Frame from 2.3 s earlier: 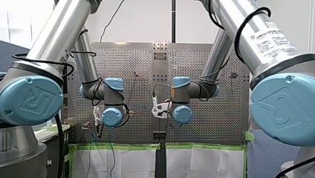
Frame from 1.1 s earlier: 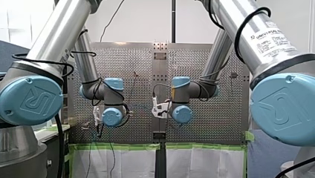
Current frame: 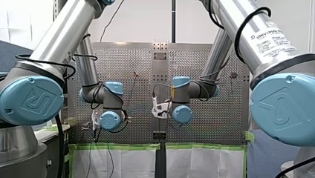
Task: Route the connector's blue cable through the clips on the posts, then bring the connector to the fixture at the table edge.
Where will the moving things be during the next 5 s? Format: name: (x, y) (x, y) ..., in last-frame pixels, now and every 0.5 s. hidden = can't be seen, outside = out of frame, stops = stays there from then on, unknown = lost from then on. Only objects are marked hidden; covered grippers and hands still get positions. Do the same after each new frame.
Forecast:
blue cable with connector: (108, 135) (109, 135) (110, 135) (112, 133) (114, 127) (116, 121) (115, 119) (117, 117) (118, 116) stops
robot's left gripper: (123, 115) (123, 115) (123, 115) (126, 108) (125, 93) (122, 86) (123, 83) (123, 79) (123, 76) (122, 75) (121, 74)
robot's right gripper: (169, 105) (171, 108) (173, 118) (169, 118) (164, 95) (164, 87) (164, 83) (167, 79) (168, 77) stops

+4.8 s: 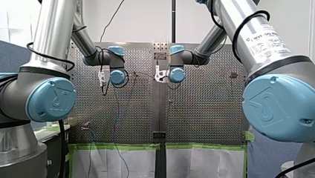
blue cable with connector: (118, 115) (115, 114) (115, 114) (116, 114) (113, 114) (114, 114) (114, 114) (117, 114) (119, 114) (123, 114) (126, 114)
robot's left gripper: (122, 74) (121, 74) (121, 74) (122, 77) (121, 76) (122, 77) (121, 78) (121, 78) (124, 79) (126, 77) (127, 82)
robot's right gripper: (170, 77) (171, 77) (172, 77) (174, 77) (177, 76) (181, 74) stops

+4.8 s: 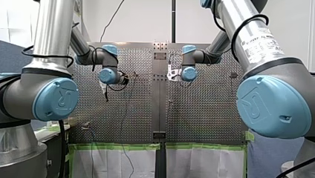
robot's left gripper: (126, 80) (128, 77) (127, 78) (128, 75) (127, 72) (127, 72) (128, 72) (127, 77) (130, 75) (135, 72) (145, 75)

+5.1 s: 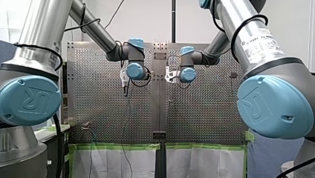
robot's left gripper: (146, 75) (146, 72) (148, 72) (147, 75) (146, 75) (143, 75) (143, 75) (143, 76) (145, 80) (147, 83) (148, 90)
robot's right gripper: (179, 78) (179, 78) (179, 78) (179, 78) (179, 78) (179, 79) (179, 79) (179, 79) (179, 81) (181, 86) (183, 90)

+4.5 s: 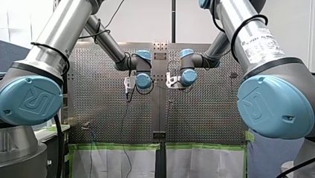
robot's left gripper: (147, 83) (148, 90) (150, 96) (152, 99) (153, 99) (154, 101) (155, 102) (157, 101) (157, 101) (159, 105) (159, 103)
robot's right gripper: (181, 86) (183, 90) (185, 96) (187, 98) (189, 98) (191, 99) (194, 99) (194, 100) (195, 100) stops

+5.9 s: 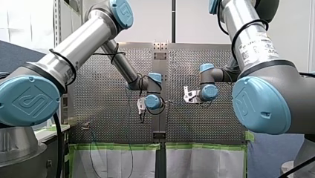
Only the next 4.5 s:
robot's left gripper: (160, 103) (161, 103) (160, 102) (161, 102) (167, 104) (164, 107) (165, 102) (168, 103) stops

